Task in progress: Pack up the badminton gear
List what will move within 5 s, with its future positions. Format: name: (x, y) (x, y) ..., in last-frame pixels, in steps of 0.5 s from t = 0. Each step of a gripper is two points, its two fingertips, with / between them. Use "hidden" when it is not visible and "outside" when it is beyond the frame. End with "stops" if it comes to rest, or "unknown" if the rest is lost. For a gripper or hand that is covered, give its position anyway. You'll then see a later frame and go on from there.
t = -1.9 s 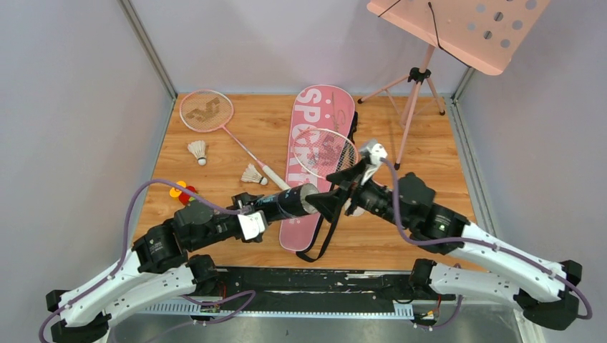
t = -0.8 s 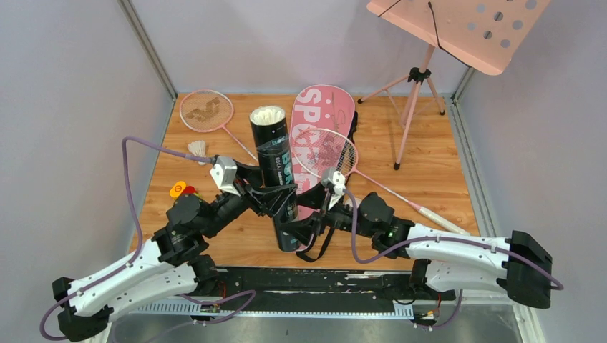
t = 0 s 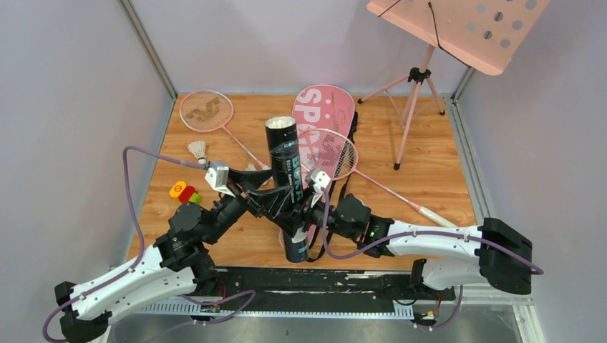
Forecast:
black shuttlecock tube: (288, 190) (329, 178) (345, 181) (358, 183) (361, 183) (353, 188) (327, 196) (311, 199) stops
white shuttlecock: (253, 175) (253, 175) (253, 175) (253, 175) (253, 175) (247, 169) (235, 150) (241, 154) (258, 171) hidden hidden
robot's left gripper: (274, 171)/(292, 185) (263, 171)/(287, 184) (237, 163)/(262, 166) (237, 163)/(254, 164) (244, 171)/(258, 171) (247, 164)/(247, 164) (232, 146)/(232, 146) (236, 156)/(236, 156) (259, 175)/(259, 175) (281, 183)/(281, 183) (283, 185)/(287, 189)
robot's right gripper: (271, 215)/(283, 199) (310, 199)/(324, 183) (332, 203)/(346, 185) (330, 209)/(344, 190) (331, 210)/(345, 190) (328, 211)/(342, 192) (320, 223)/(330, 201) (323, 220)/(332, 199) (321, 217)/(330, 196) (323, 219)/(332, 198) (324, 222)/(332, 200)

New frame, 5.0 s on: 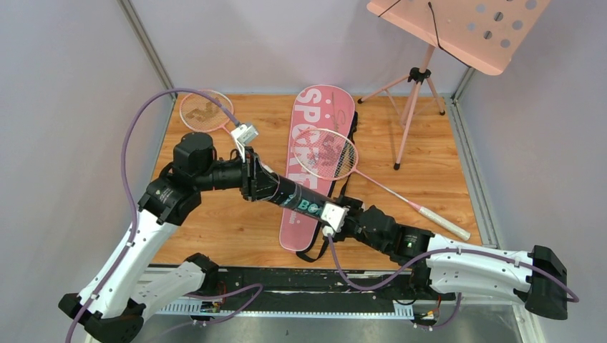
white shuttlecock: hidden (198, 152) hidden (198, 152) (198, 152) (198, 152) (200, 154) (206, 153) (226, 141) (245, 145) (250, 163)
robot's left gripper: (283, 185)/(287, 189) (268, 166)/(276, 173) (245, 144)/(262, 152) (221, 135)/(237, 137) (205, 128)/(220, 129) (194, 139)/(208, 137) (201, 148)/(208, 147) (208, 146)/(208, 146) (221, 124)/(221, 124) (242, 145)/(242, 145) (245, 163)/(245, 163)

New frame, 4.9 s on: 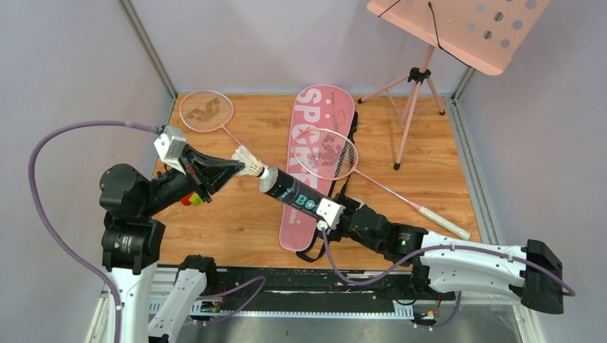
black shuttlecock tube: (309, 200) (310, 199) (310, 199) (310, 202) (309, 204) (312, 205) (312, 208) (316, 204) (347, 187) (401, 174) (429, 170)
white shuttlecock: (249, 162) (264, 169) (271, 175) hidden hidden hidden (276, 195) (283, 187) (332, 153) (423, 114) (471, 98)
robot's left gripper: (243, 162)/(243, 162) (258, 167)/(258, 167) (279, 178)/(279, 178) (286, 184)/(286, 184) (280, 182)/(285, 190) (249, 174)/(261, 190) (262, 180)/(276, 194) (257, 182)/(271, 198) (264, 173)/(279, 185) (310, 182)/(323, 187) (353, 196)/(361, 200)
robot's right gripper: (322, 222)/(331, 201) (321, 221)/(331, 200) (321, 222)/(331, 201) (323, 224)/(332, 203) (323, 225)/(331, 204) (320, 225)/(329, 203) (320, 229)/(328, 206) (319, 226)/(328, 204) (335, 203)/(352, 186) (364, 189)/(385, 177) (387, 190)/(406, 181)

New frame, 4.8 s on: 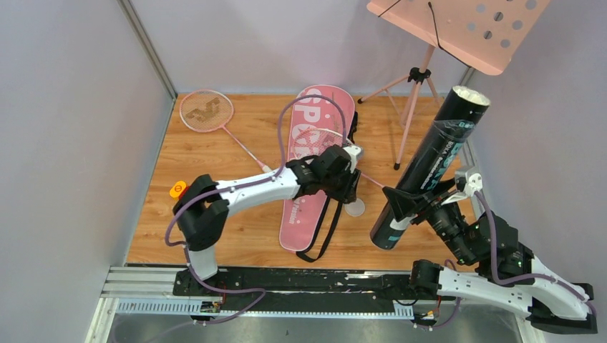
black shuttlecock tube: (429, 169) (431, 171) (433, 173) (433, 173) (429, 174) (416, 175) (380, 185) (340, 201) (314, 217) (310, 226) (308, 224)
white shuttlecock: (470, 97) (471, 99) (472, 101) (473, 101) (467, 102) (444, 105) (381, 130) (318, 172) (279, 212) (269, 232) hidden
round translucent tube lid: (355, 207) (355, 207) (355, 206) (357, 203) (358, 203) (352, 207) (329, 183) (279, 159) (255, 183) (262, 213) (260, 215)
robot's left gripper: (346, 194)/(355, 198) (351, 195)/(358, 199) (348, 194)/(356, 198) (349, 195)/(353, 198) (350, 200)/(352, 201) (342, 205)/(342, 205) (328, 174)/(328, 174) (258, 146)/(258, 146) (250, 176)/(250, 176) (263, 203)/(263, 203) (260, 208)/(260, 208)
robot's right gripper: (384, 188)/(403, 179) (389, 192)/(408, 183) (389, 192)/(408, 184) (390, 192)/(408, 184) (387, 192)/(406, 184) (378, 195)/(398, 185) (353, 208)/(372, 191) (335, 220)/(349, 199) (316, 228)/(325, 206) (312, 227)/(320, 205) (312, 225)/(320, 204)

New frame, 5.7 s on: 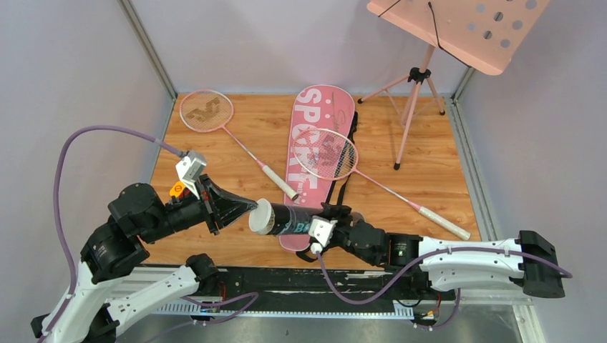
black shuttlecock tube: (304, 221) (302, 217) (299, 216) (296, 214) (293, 214) (291, 214) (291, 215) (290, 217) (290, 217) (297, 214) (304, 214)
round translucent tube lid: (260, 216) (257, 214) (253, 209) (249, 203) (246, 202) (245, 202) (245, 204) (246, 208) (248, 210) (256, 202) (264, 198)
robot's left gripper: (258, 204)/(258, 204) (253, 205)/(253, 205) (251, 199)/(251, 199) (248, 194)/(248, 194) (243, 193)/(243, 193) (242, 192)/(242, 193) (234, 193)/(247, 198) (238, 196)/(253, 203) (239, 196)/(256, 203) (253, 188)/(266, 195) (265, 186)/(275, 192)

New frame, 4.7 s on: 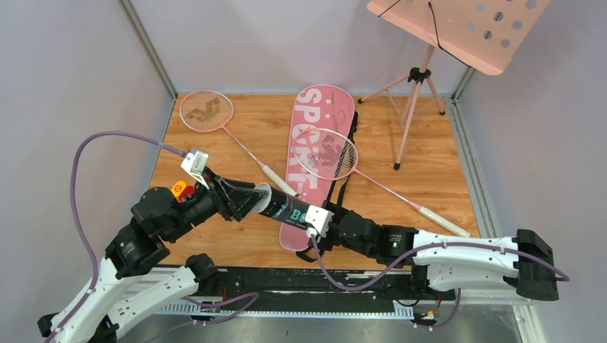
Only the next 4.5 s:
black shuttlecock tube: (303, 213) (305, 215) (304, 204) (301, 188) (293, 198) (285, 192) (264, 168) (212, 166) (209, 176) (209, 176)
round translucent tube lid: (261, 198) (267, 198) (274, 170) (281, 127) (275, 129) (269, 123) (249, 108) hidden hidden hidden
robot's left gripper: (258, 186)/(269, 193) (268, 186)/(276, 193) (254, 175)/(266, 189) (259, 174)/(274, 192) (285, 174)/(298, 193) (296, 177)/(306, 190) (258, 150)/(278, 157) (194, 145)/(214, 139) (188, 159)/(204, 149) (185, 165)/(203, 152)
robot's right gripper: (311, 232)/(319, 211) (310, 233)/(319, 211) (302, 231)/(312, 210) (287, 217)/(300, 200) (276, 234)/(283, 215) (277, 236)/(287, 214) (297, 230)/(310, 205) (314, 229)/(328, 205) (328, 227)/(343, 203) (326, 219)/(345, 198)

